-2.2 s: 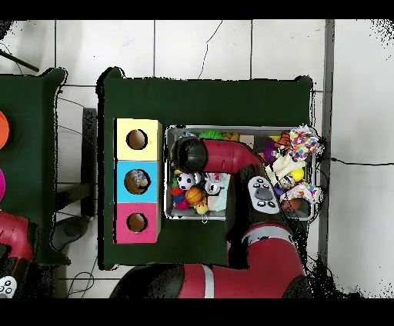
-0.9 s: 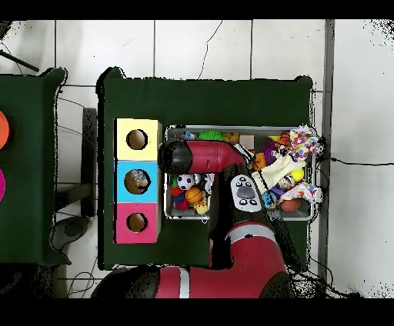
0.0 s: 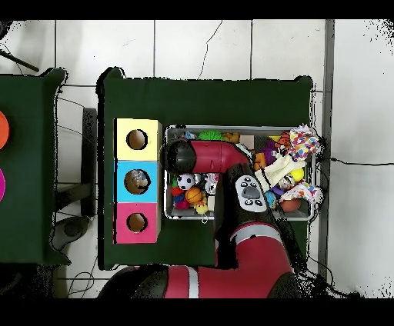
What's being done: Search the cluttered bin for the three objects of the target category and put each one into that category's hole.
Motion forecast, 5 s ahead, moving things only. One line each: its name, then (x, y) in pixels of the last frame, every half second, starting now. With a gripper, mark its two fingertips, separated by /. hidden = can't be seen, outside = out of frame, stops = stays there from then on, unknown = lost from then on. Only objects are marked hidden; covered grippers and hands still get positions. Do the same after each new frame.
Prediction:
gripper: (183, 145)/(183, 145) (183, 145)/(183, 145) (183, 145)/(184, 145) (178, 145)/(189, 144) (177, 148)/(189, 147) (177, 148)/(189, 146) (177, 147)/(189, 146) (177, 146)/(188, 145) (177, 144)/(188, 143) (178, 139)/(190, 138) (180, 135)/(191, 133)

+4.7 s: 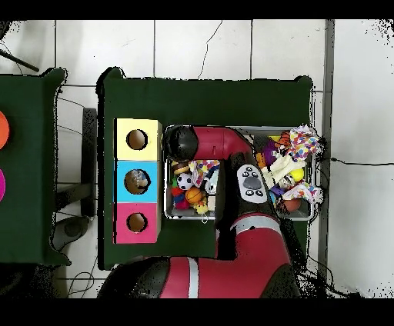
gripper: (179, 138)/(190, 137) (180, 135)/(191, 133) (182, 132)/(193, 129) (180, 133)/(192, 130) (180, 133)/(191, 130) (178, 131)/(189, 129) (177, 131)/(189, 129) (180, 133)/(191, 129) (181, 137)/(191, 130) (180, 140)/(187, 130) (175, 140)/(181, 130)

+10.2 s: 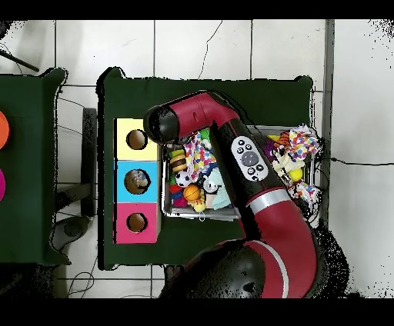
gripper: (169, 139)/(173, 128) (169, 139)/(173, 128) (169, 139)/(173, 128) (170, 139)/(174, 128) (172, 130)/(176, 119) (172, 125)/(176, 113) (172, 122)/(176, 111) (169, 120)/(173, 108) (165, 115)/(169, 104) (163, 118)/(166, 106) (161, 121)/(164, 108)

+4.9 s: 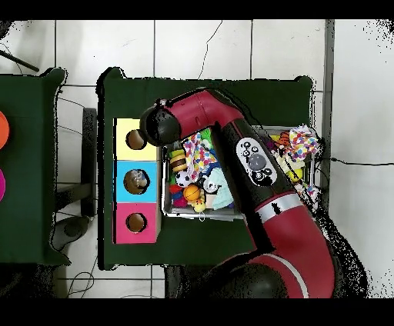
gripper: (160, 120)/(163, 108) (161, 122)/(164, 109) (154, 119)/(156, 106) (160, 118)/(163, 106) (189, 116)/(194, 104) (191, 116)/(196, 105) (174, 118)/(178, 107) (170, 120)/(174, 108) (171, 117)/(175, 106) stops

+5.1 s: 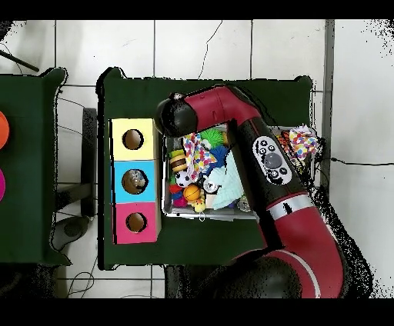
gripper: (170, 114)/(174, 102) (169, 107)/(173, 96) (172, 112)/(176, 100) (179, 126)/(183, 114) (177, 134)/(181, 122) (176, 135)/(180, 123) (174, 135)/(177, 123) (168, 137)/(171, 126) (162, 138)/(164, 126) (156, 138)/(159, 126) (164, 136)/(166, 125)

